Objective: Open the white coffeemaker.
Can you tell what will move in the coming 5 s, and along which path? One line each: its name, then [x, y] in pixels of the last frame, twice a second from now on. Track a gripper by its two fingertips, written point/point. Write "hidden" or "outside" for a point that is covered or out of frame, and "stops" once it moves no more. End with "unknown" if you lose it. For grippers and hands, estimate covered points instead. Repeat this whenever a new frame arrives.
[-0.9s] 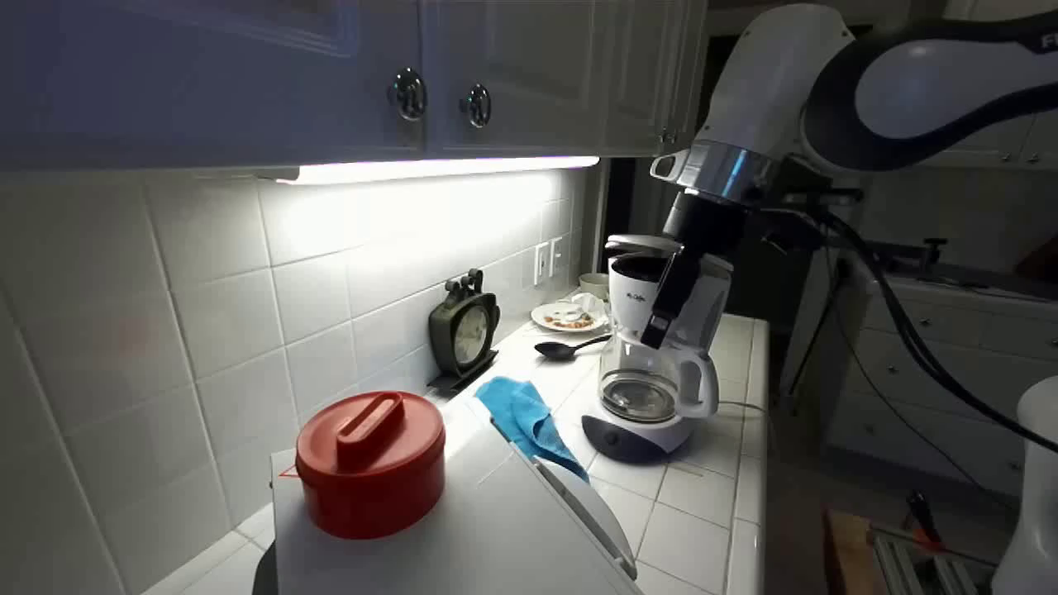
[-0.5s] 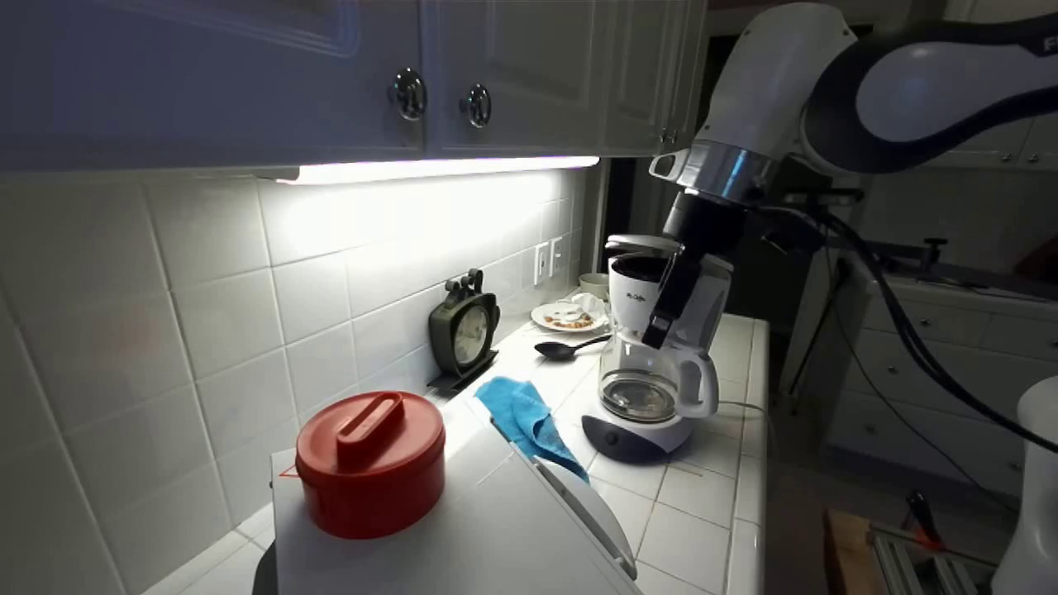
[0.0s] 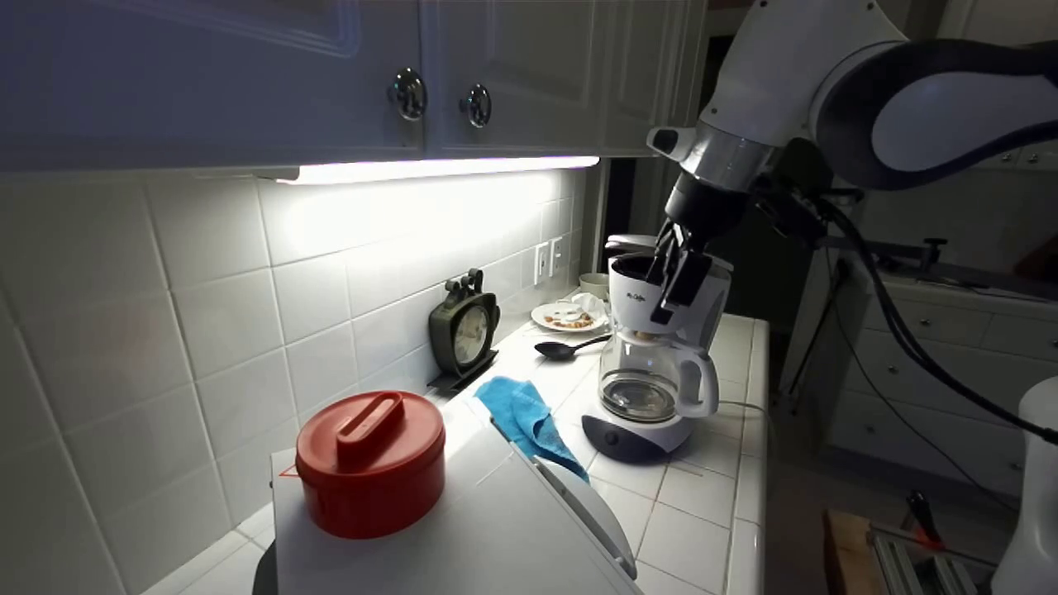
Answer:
white coffeemaker lid: [668, 253] [668, 253] [668, 253] [668, 250] [670, 237] [674, 221] [680, 206] [683, 200] [687, 197] [693, 194] [703, 202]
gripper: [653, 283]/[656, 319] [668, 233]/[672, 278] [671, 213]/[669, 263] [675, 207]/[667, 257] [690, 197]/[679, 245] [716, 178]/[699, 222] [740, 156]/[716, 195] [731, 154]/[704, 184] [744, 155]/[713, 177] [762, 146]/[730, 167] [772, 144]/[740, 165]

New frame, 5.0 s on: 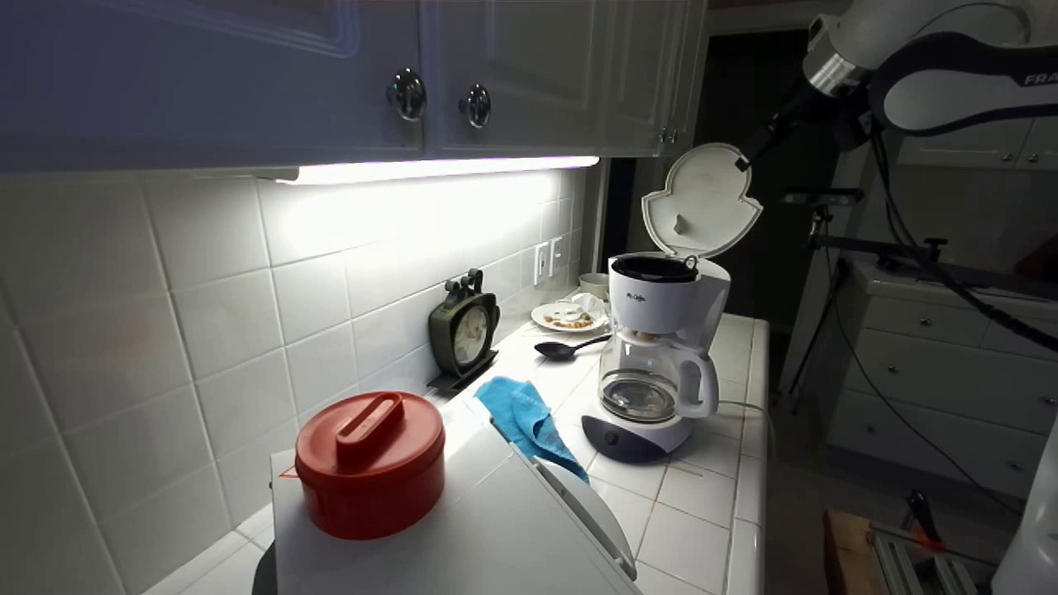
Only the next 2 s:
gripper: [772, 144]/[740, 165] [749, 142]/[720, 155] [715, 134]/[694, 138] [745, 153]/[732, 159] [758, 154]/[746, 166]

